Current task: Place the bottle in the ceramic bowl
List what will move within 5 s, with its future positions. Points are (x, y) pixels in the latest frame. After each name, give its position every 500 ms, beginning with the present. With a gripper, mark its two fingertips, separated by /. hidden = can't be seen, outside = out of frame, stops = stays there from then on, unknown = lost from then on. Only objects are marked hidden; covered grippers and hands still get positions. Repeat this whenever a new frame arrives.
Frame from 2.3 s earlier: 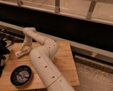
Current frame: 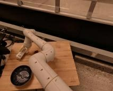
robot's right gripper: (24, 53)/(28, 53) (24, 53)/(28, 53) (24, 53)/(29, 53) (21, 52)/(32, 53) (19, 54)/(31, 53) (16, 59)/(24, 57) (18, 58)/(21, 57) (17, 56)/(25, 54) (16, 55)/(28, 52) (14, 56)/(26, 54) (14, 58)/(27, 57)

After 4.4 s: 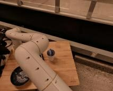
robot's right gripper: (14, 56)/(27, 53) (14, 58)/(26, 56) (17, 60)/(26, 59) (21, 59)/(23, 58) (21, 58)/(22, 58) (22, 56)/(22, 56) (21, 56)/(22, 56) (21, 56)/(22, 56) (21, 56)/(22, 56) (19, 57)/(24, 56) (20, 57)/(23, 57)

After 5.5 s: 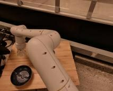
white labeled bottle: (21, 53) (25, 54) (21, 59) (19, 63) (19, 67) (19, 69) (19, 70) (19, 70) (19, 71) (20, 71) (20, 72)
robot's right gripper: (21, 55)/(22, 55) (24, 56)/(25, 56) (21, 60)/(22, 60) (19, 65)/(20, 65) (18, 70)/(19, 69) (18, 72)/(19, 72) (16, 73)/(22, 71) (15, 74)/(23, 71) (15, 74)/(23, 72) (17, 75)/(23, 73) (17, 75)/(23, 73)

